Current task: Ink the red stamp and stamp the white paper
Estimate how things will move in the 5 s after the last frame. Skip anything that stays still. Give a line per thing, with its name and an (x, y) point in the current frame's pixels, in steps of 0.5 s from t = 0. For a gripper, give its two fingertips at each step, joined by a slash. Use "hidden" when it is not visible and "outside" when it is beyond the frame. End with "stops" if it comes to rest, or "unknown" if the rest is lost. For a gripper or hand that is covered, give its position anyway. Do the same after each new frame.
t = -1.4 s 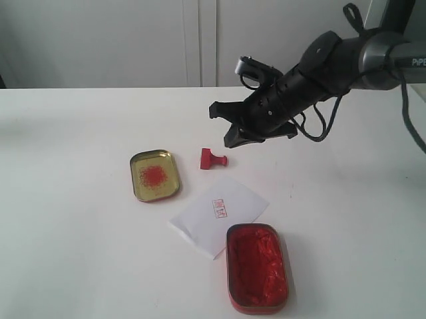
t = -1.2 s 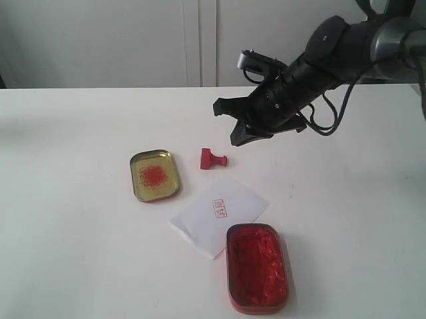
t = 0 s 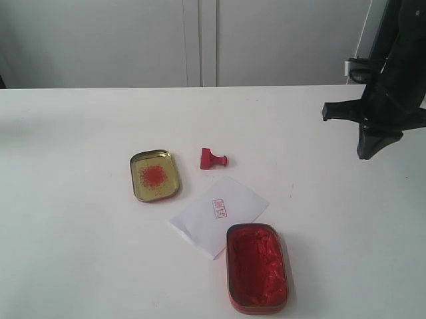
robot's right gripper: (356, 158)/(356, 158) (377, 176)/(377, 176) (401, 185)/(401, 185) outside outside outside outside outside outside outside outside

